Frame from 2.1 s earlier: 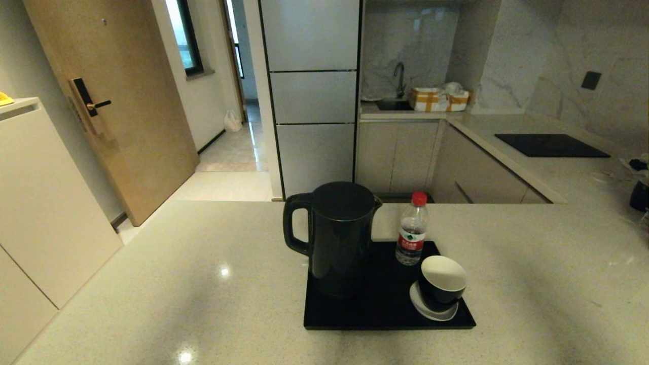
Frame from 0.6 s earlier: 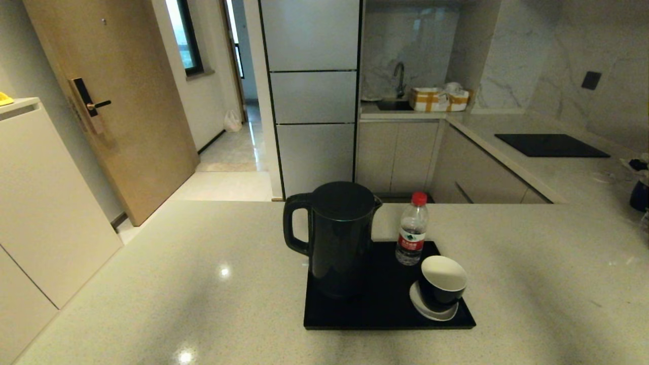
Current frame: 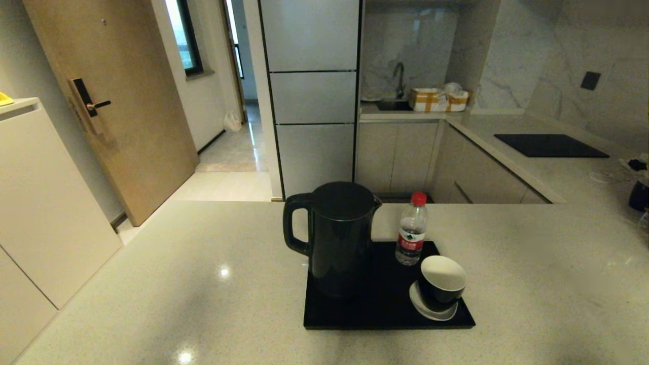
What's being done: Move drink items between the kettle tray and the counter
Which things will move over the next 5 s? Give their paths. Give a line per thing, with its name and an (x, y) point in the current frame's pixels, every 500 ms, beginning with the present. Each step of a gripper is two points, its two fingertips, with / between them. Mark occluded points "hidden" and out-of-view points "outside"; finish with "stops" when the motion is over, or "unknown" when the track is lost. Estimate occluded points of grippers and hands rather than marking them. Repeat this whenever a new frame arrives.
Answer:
robot's right gripper: outside outside outside outside (502, 356)/(516, 348) (473, 335)/(500, 320) (442, 301)/(473, 285) (441, 314)/(473, 297) (430, 308)/(464, 288) (426, 296)/(461, 280) (414, 293)/(449, 276)

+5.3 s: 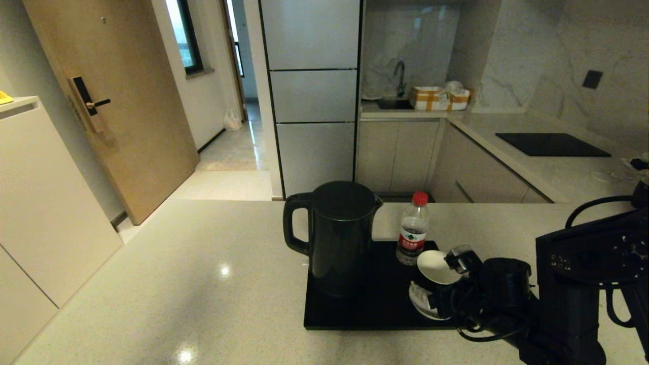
black cup with white interior: (438, 277) (439, 276) (439, 275) (443, 268) (473, 258) (502, 264) (519, 273) stops
robot's right gripper: (413, 286)/(449, 272) (414, 284)/(450, 271) (416, 283)/(447, 272) (420, 277)/(451, 266) (440, 262)/(476, 255) (486, 263)/(525, 264) (490, 277)/(530, 280) (487, 284)/(530, 286) (500, 296)/(547, 298) (529, 275)/(574, 278) (584, 209)/(585, 210)

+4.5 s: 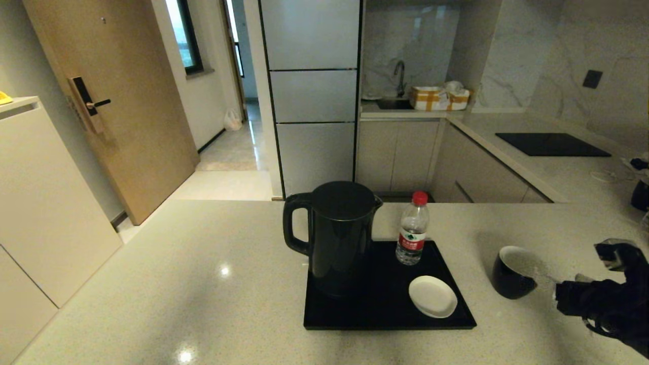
robot's right gripper: (533, 273)/(575, 275) (583, 204)/(585, 204) (494, 206)/(499, 206) (408, 237)/(435, 233) (414, 237)/(449, 234) (406, 237)/(444, 233) (399, 232)/(436, 228) (390, 233)/(428, 228) (389, 231)/(426, 226) (397, 230)/(416, 228) (405, 224)/(423, 222)

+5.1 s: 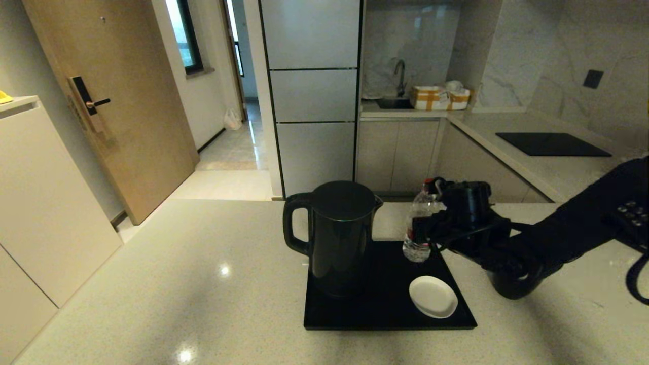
water bottle with red cap: (422, 222) (529, 210) (643, 269) (645, 292) (641, 291) stops
robot's right gripper: (408, 220)/(427, 218) (512, 204)/(539, 206) (643, 237)/outside (647, 268)/outside (636, 274)/outside (624, 274)/outside (622, 268)/outside (626, 256)/outside outside outside outside

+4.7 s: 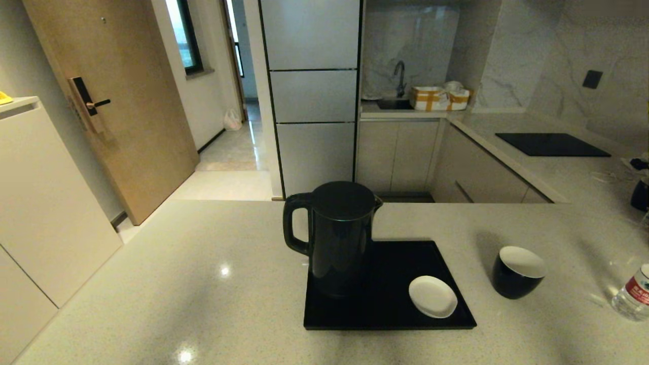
robot's left gripper: outside outside outside outside outside outside outside (36, 344)/(39, 345) (198, 271)/(199, 272) (247, 246)/(264, 253) (248, 234)/(280, 245)

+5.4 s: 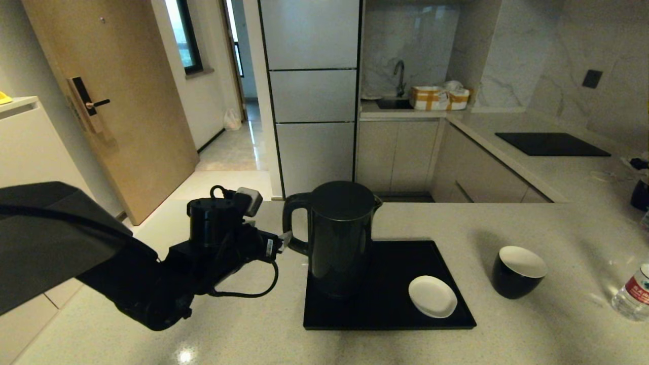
dark electric kettle: (337, 237) (338, 237) (339, 236) (340, 236) (338, 237) (314, 230) (281, 230) (251, 248) (245, 255) stops
robot's left gripper: (255, 219)/(291, 230) (270, 210)/(308, 221) (280, 213)/(313, 222) (295, 215)/(304, 218) (293, 204)/(303, 206) (282, 192)/(292, 193) (224, 207)/(234, 207) (200, 222)/(210, 222) (198, 239)/(208, 240) (188, 252)/(219, 255) (171, 262)/(213, 267)

